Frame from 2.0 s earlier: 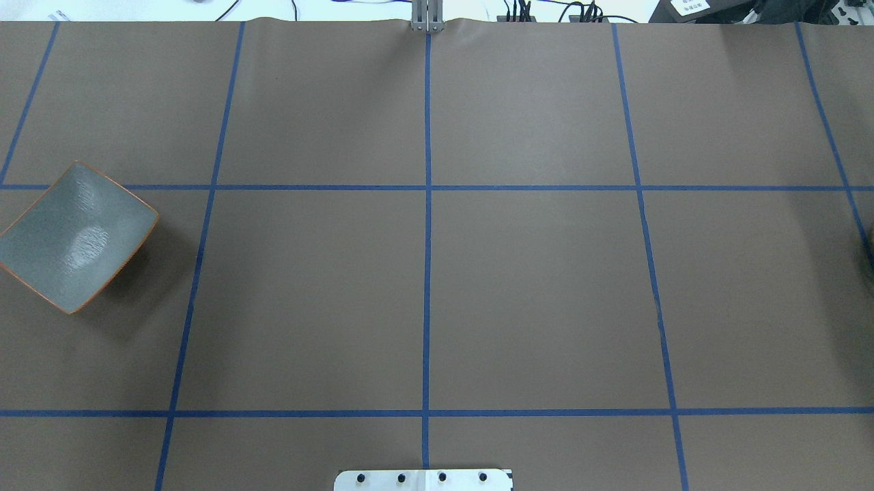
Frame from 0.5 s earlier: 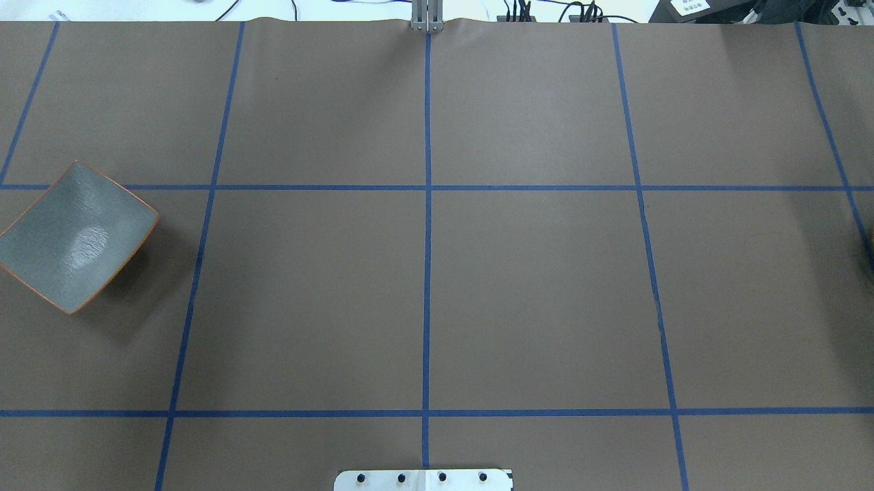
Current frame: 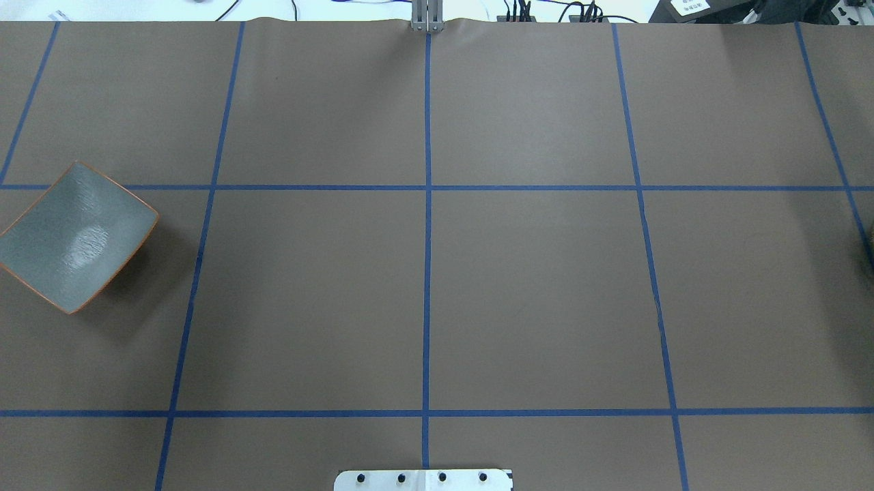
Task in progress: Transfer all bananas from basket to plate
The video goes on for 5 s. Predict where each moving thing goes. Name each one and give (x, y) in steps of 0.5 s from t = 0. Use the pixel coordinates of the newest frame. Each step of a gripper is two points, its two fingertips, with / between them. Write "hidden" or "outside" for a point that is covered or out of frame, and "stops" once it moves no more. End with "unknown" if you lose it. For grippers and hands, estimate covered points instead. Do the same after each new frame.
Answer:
yellow banana: hidden hidden hidden hidden hidden hidden hidden hidden (852, 202) (779, 181) (677, 181)
robot's left gripper: outside outside outside outside outside outside outside outside outside outside (11, 138)/(59, 126)
robot's right gripper: outside outside outside outside outside outside outside outside (869, 147)/outside (794, 112)/(809, 121) (686, 116)/(702, 125)

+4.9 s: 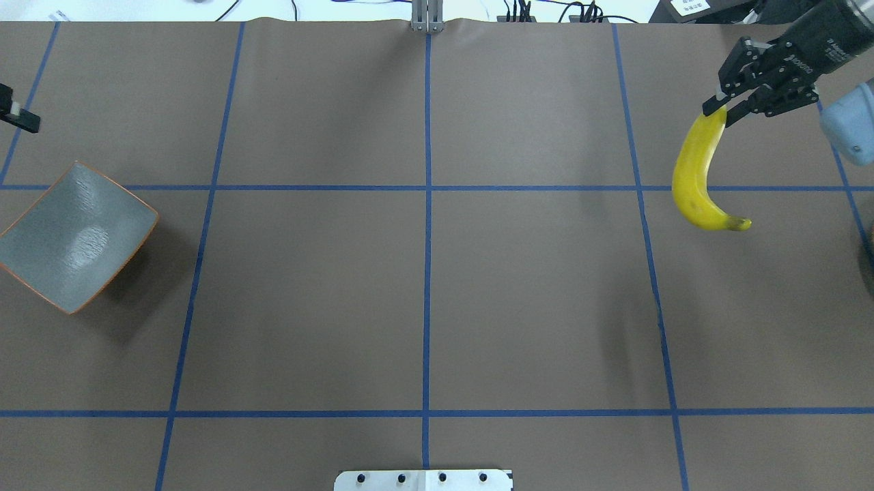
yellow banana: (696, 177) (610, 194) (571, 203) (517, 218) (478, 226) (463, 226) (460, 224) stops
robot's left gripper: outside/(29, 127) (144, 147)/(193, 133) (263, 188)/(317, 172) (332, 231)/(391, 212) (378, 223)/(436, 196) (405, 232)/(461, 203) (417, 246)/(472, 219) (419, 250)/(474, 222) (424, 252)/(474, 228) (437, 250)/(468, 235) (439, 250)/(465, 237)
robot's right gripper: (707, 113)/(723, 122) (609, 129)/(627, 139) (549, 145)/(569, 154) (502, 155)/(523, 163) (480, 158)/(500, 167) (474, 157)/(495, 167) (471, 154)/(492, 164) (468, 153)/(489, 163) (466, 152)/(487, 163) (464, 152)/(486, 163) (458, 148)/(491, 163)

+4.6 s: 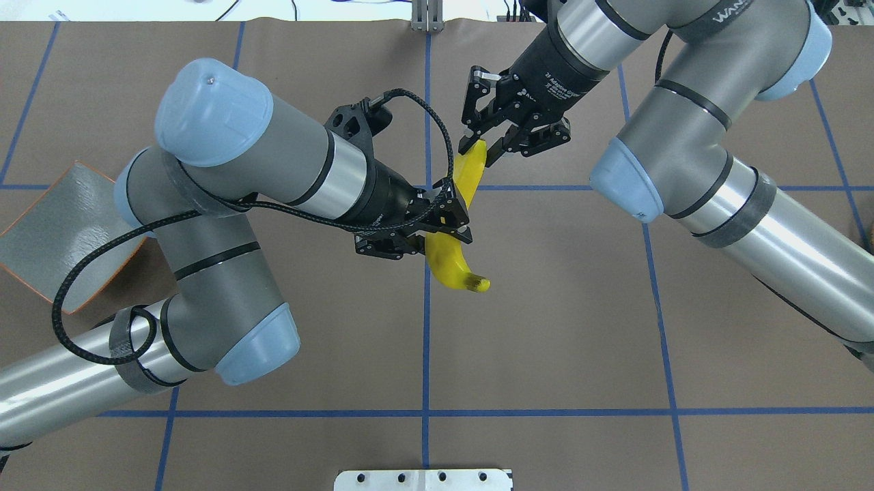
yellow banana: (452, 224) (454, 223) (432, 220) (340, 205) (203, 201) (93, 211) (72, 213) (57, 212) (66, 219) (75, 224) (75, 224)
robot's left gripper: (438, 250)/(466, 236) (439, 250)/(465, 237) (422, 249)/(448, 236) (341, 227)/(364, 213) (185, 227)/(208, 220) (69, 228)/(92, 228) (52, 230)/(74, 228) (42, 228)/(65, 225) (36, 227)/(60, 224) (14, 225)/(63, 219) outside/(37, 196)
robot's right gripper: (464, 152)/(485, 162) (456, 144)/(496, 162) (494, 127)/(549, 157) (603, 108)/(652, 136) (659, 106)/(707, 132) (670, 108)/(719, 133) (674, 107)/(723, 132) (674, 107)/(723, 131) (674, 105)/(723, 130) (674, 104)/(723, 129) (704, 111)/(753, 134)

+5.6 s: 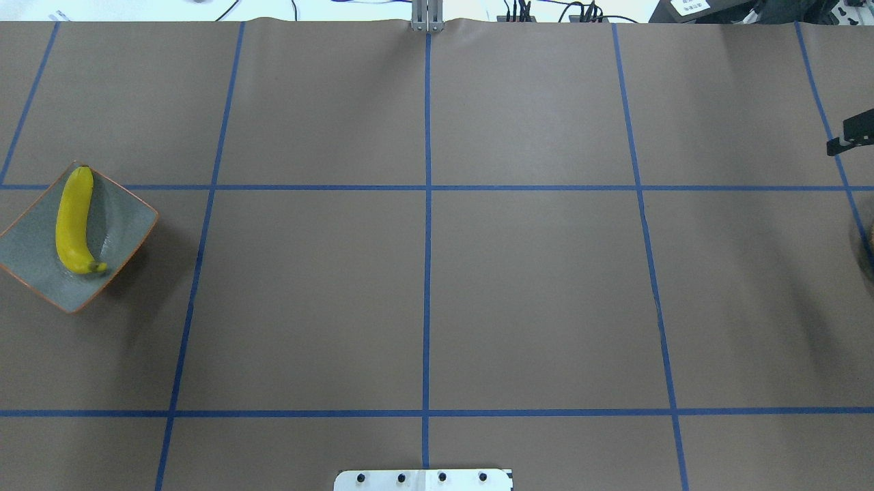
robot's right gripper: (839, 153)/outside outside outside outside outside outside outside outside outside outside outside

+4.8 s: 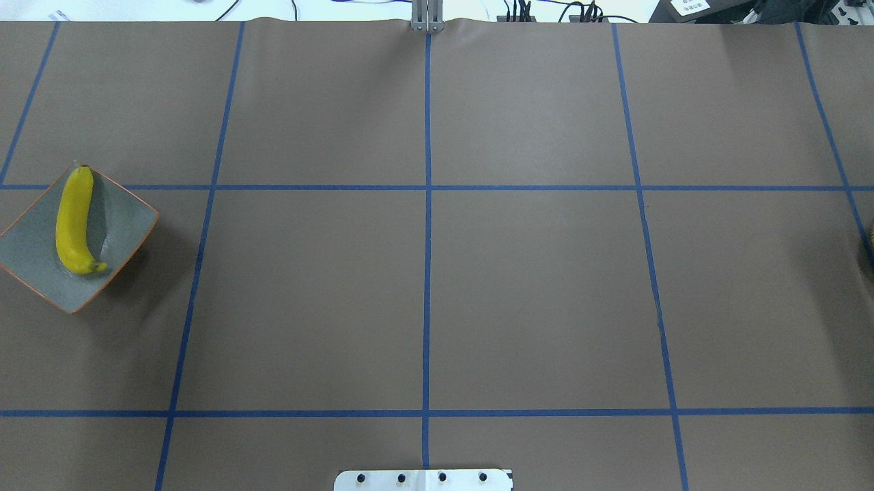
yellow banana: hidden hidden hidden (869, 109) (726, 147) (610, 174) (530, 182) (484, 191) (455, 193) (442, 198) (439, 200)
robot's left gripper: outside outside outside outside/(30, 162) (99, 147)/(133, 124) (228, 152)/(266, 121) (304, 161)/(345, 125) (346, 155)/(389, 116) (386, 163)/(427, 121) (394, 163)/(435, 119) (412, 173)/(452, 131)
robot's right gripper: outside outside outside outside (715, 147)/(740, 146) (593, 177)/(618, 179) (516, 179)/(542, 183) (467, 191)/(493, 197) (441, 193)/(467, 200) (429, 193)/(456, 201) (426, 193)/(453, 201)

